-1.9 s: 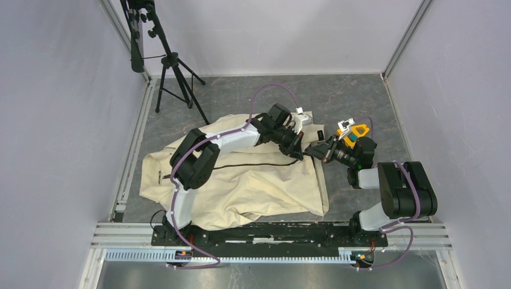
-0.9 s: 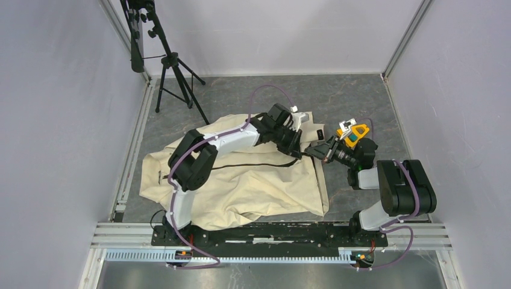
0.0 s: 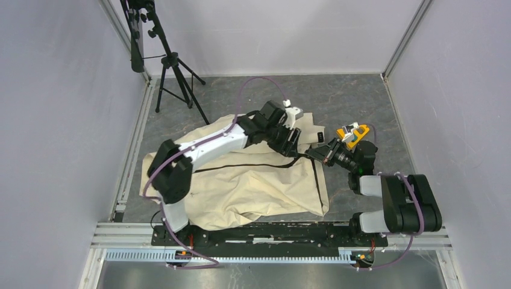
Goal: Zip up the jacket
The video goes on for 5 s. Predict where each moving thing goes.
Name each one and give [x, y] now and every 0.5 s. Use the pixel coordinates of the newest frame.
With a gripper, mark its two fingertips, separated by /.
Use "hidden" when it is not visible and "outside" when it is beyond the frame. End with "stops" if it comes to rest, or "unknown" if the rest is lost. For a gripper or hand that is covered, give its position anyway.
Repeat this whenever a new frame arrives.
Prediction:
robot's left gripper: [287, 149]/[297, 156] [295, 161]/[305, 170] [303, 151]/[313, 171] [312, 140]/[323, 157] [313, 139]/[323, 156] [309, 140]/[319, 155] [305, 141]/[315, 152] [299, 137]/[316, 152] [297, 142]/[312, 155] [308, 145]/[320, 161] [309, 143]/[316, 152]

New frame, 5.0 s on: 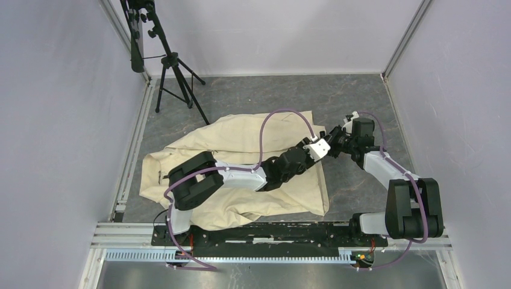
robot's left gripper: [309, 144]/[316, 152] [309, 142]/[319, 153] [316, 141]/[329, 157] [317, 144]/[323, 153] [316, 148]/[317, 149] [311, 150]/[312, 150] [303, 145]/[304, 145] [304, 149]/[305, 150] [305, 149]/[305, 149] [303, 153]/[304, 153] [297, 157]/[297, 157]
robot's right gripper: [311, 145]/[311, 145] [311, 145]/[311, 145] [311, 145]/[311, 145] [311, 145]/[311, 145] [311, 145]/[311, 145] [310, 145]/[310, 145] [311, 145]/[312, 145] [313, 147]/[319, 148] [313, 160]/[316, 160] [315, 161]/[315, 161] [319, 153]/[319, 153]

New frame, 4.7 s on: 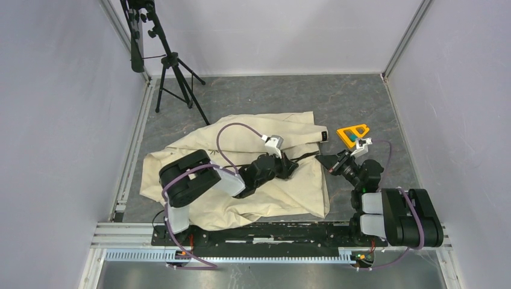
cream jacket with black zipper: [242, 171] [242, 171] [243, 172] [247, 170] [248, 170] [248, 170] [249, 170] [253, 169] [252, 167] stops
robot's left gripper: [297, 163]/[297, 163] [296, 157]/[296, 157] [272, 154]/[272, 154] [226, 141]/[228, 141] [272, 156]/[284, 156] [277, 159]/[283, 159] [279, 159]/[279, 159] [248, 154]/[248, 154] [173, 151]/[173, 151] [153, 150]/[158, 148] [177, 132]/[198, 127]
robot's right gripper: [317, 155]/[317, 155] [317, 155]/[317, 155] [319, 156]/[319, 156] [325, 155]/[325, 155] [323, 153]/[323, 153] [323, 153]/[323, 153] [324, 153]/[324, 153] [331, 154]/[331, 154] [334, 157]/[334, 157] [329, 153]/[333, 154] [323, 138]/[343, 136]

